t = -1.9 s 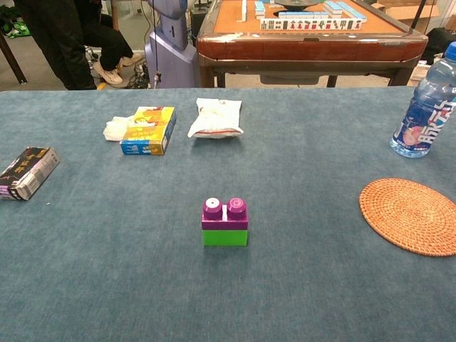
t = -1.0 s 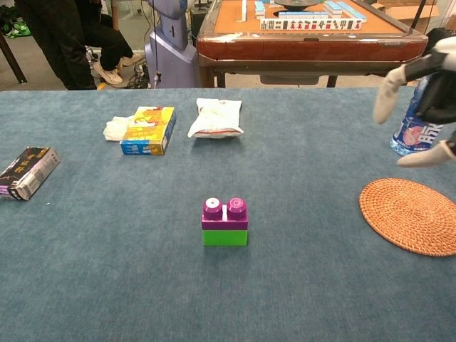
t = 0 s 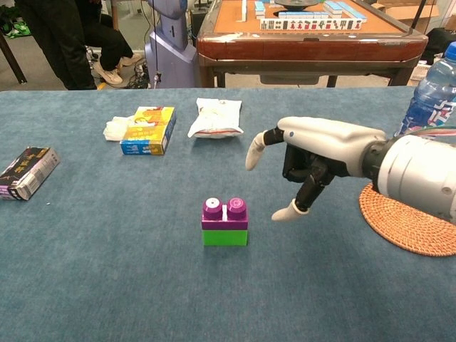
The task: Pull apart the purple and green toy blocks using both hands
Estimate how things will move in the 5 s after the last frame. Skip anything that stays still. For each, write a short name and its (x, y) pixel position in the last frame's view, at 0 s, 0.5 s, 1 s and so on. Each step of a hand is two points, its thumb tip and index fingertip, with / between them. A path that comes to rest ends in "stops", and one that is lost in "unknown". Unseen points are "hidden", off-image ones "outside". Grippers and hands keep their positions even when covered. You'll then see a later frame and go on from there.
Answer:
purple toy block: (224, 214) (224, 214) (226, 214) (228, 213) (229, 213) (229, 213) (229, 213) (229, 213) (229, 213) (228, 215) (243, 176)
green toy block: (225, 231) (225, 231) (226, 231) (229, 230) (229, 230) (229, 230) (229, 230) (229, 230) (229, 230) (229, 231) (241, 193)
right robot hand: (273, 217)/(249, 169) (256, 225)/(234, 176) (245, 229)/(225, 181) (249, 224)/(231, 178) (254, 218)/(236, 179) (259, 217)/(238, 182) (256, 225)/(235, 191) (249, 225)/(234, 197) (244, 224)/(233, 201) (240, 225)/(233, 204) (255, 188)/(249, 165)

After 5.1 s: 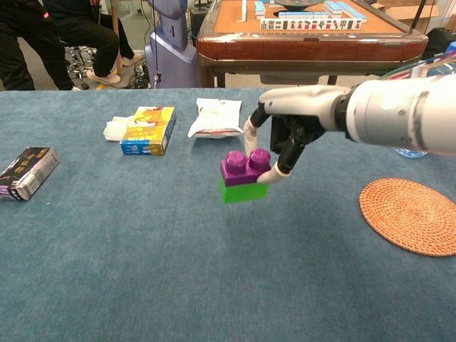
purple toy block: (246, 168) (269, 73) (245, 20) (209, 12) (182, 21) (166, 31) (165, 34) (164, 37) (164, 39) (163, 36) (184, 49)
green toy block: (244, 185) (261, 95) (234, 48) (199, 43) (174, 51) (161, 65) (163, 67) (166, 69) (171, 71) (165, 80) (151, 104)
left robot hand: outside (22, 121)/(45, 57) (111, 31)/(96, 0) (145, 41)/(135, 0) (162, 55)/(155, 16) (163, 61)/(150, 26) (163, 65)/(150, 30) (164, 69)/(151, 33) (166, 75)/(152, 37) (168, 85)/(150, 50) (168, 109)/(151, 80)
right robot hand: (258, 180)/(252, 157) (280, 90)/(275, 63) (256, 42)/(252, 10) (219, 33)/(214, 2) (193, 41)/(190, 10) (178, 52)/(179, 22) (179, 53)/(180, 24) (180, 53)/(182, 24) (180, 51)/(182, 24) (180, 47)/(183, 22) (200, 59)/(205, 36)

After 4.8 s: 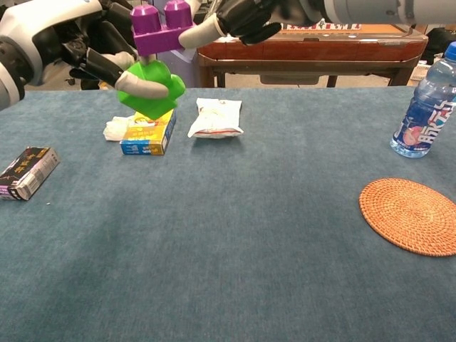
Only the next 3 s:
purple toy block: (162, 29) (217, 78) (257, 127) (243, 171) (242, 172) (256, 179) (257, 180)
green toy block: (150, 89) (153, 125) (170, 166) (231, 212) (244, 204) stops
left robot hand: (167, 92)/(148, 63) (171, 133)/(154, 105) (173, 173)/(166, 139) (149, 189)/(174, 129) (31, 152)/(55, 78) outside outside
right robot hand: (180, 41)/(186, 18) (232, 86)/(233, 63) (280, 130)/(271, 99) (319, 159)/(289, 94) (409, 140)/(368, 69) outside outside

